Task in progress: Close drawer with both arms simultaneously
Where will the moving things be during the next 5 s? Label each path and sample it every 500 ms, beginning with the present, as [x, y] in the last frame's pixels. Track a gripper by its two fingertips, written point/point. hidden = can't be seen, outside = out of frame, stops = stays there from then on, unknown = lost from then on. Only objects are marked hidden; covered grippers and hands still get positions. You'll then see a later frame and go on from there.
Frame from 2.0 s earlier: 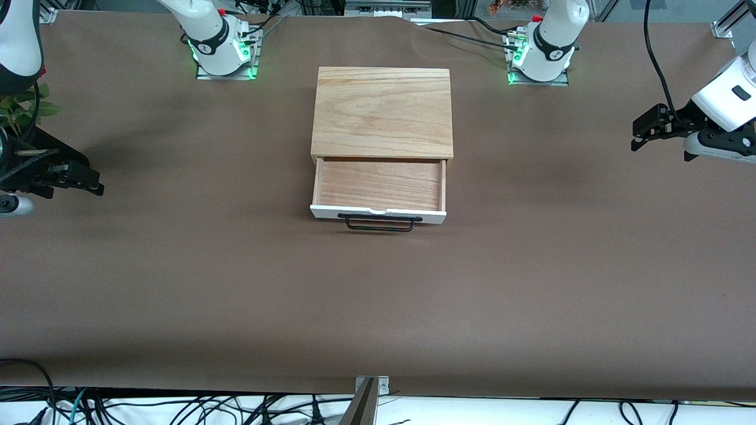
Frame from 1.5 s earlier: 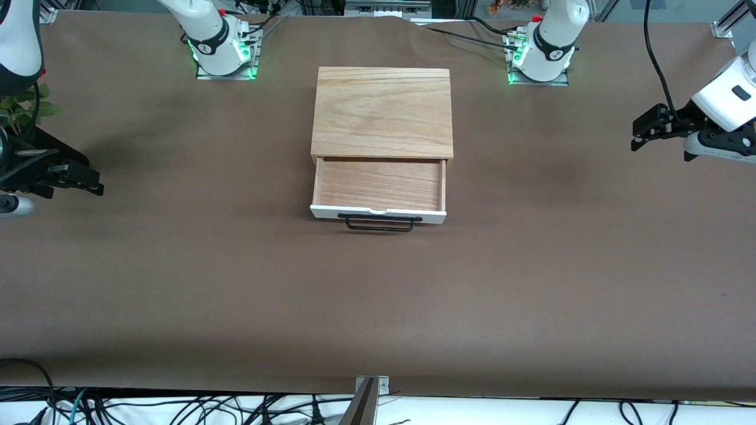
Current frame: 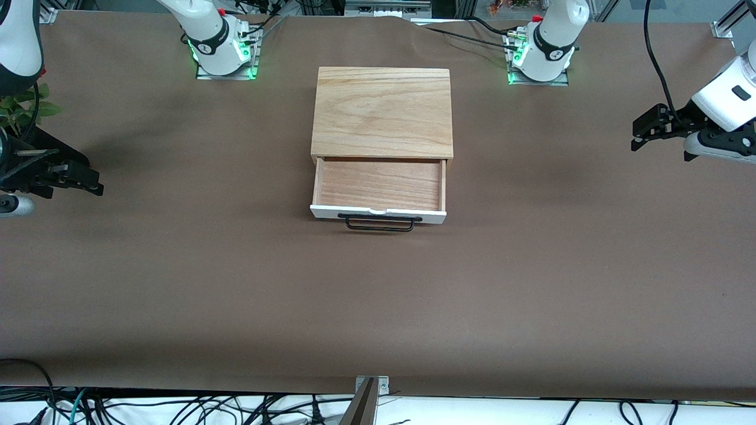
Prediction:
wooden drawer with white front: [379, 177] [379, 177] [379, 177] [379, 177] [379, 177] [379, 177] [379, 177] [379, 177] [379, 175] [380, 168] [380, 158]
robot's left gripper: [633, 147]/[682, 156] [633, 147]/[682, 156] [633, 147]/[682, 156] [625, 152]/[673, 161] [565, 175]/[606, 188] [493, 231]/[530, 240] [450, 251]/[484, 255] [425, 239]/[458, 245] [413, 222]/[444, 227] [413, 209]/[443, 215] [412, 197]/[443, 203]
robot's right gripper: [55, 195]/[101, 193] [55, 195]/[101, 193] [93, 214]/[136, 209] [155, 230]/[194, 221] [210, 245]/[246, 234] [261, 257]/[295, 244] [290, 248]/[321, 235] [297, 244]/[327, 230] [304, 236]/[333, 222] [306, 234]/[335, 220] [313, 208]/[341, 194]

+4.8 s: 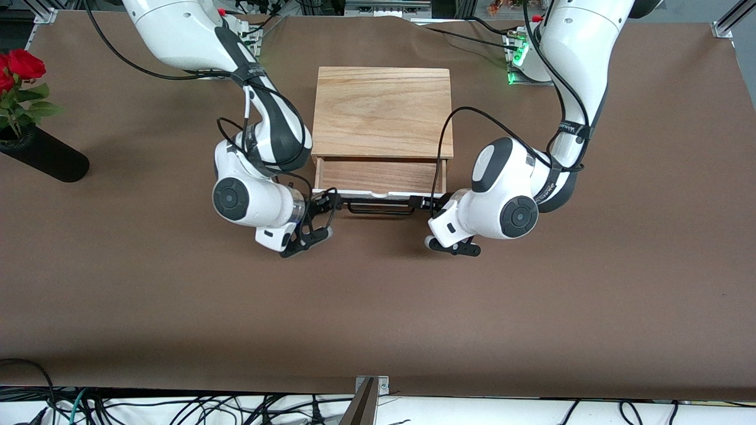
wooden drawer with white front: [380, 163] [380, 152] [380, 144] [382, 137] [382, 131] stops
robot's left gripper: [413, 202]/[444, 209] [412, 193]/[443, 200] [414, 183]/[445, 190] [416, 175]/[447, 182] [419, 165]/[450, 173] [420, 163]/[450, 171] [423, 166]/[454, 174] [461, 176]/[496, 184] [545, 191]/[587, 195] [620, 184]/[669, 192] [644, 167]/[698, 174]
robot's right gripper: [310, 222]/[338, 208] [313, 203]/[341, 190] [313, 197]/[341, 184] [312, 190]/[340, 176] [314, 182]/[342, 167] [316, 179]/[343, 165] [315, 179]/[342, 165] [309, 193]/[337, 179] [283, 221]/[315, 206] [239, 254]/[275, 241] [159, 265]/[203, 258]

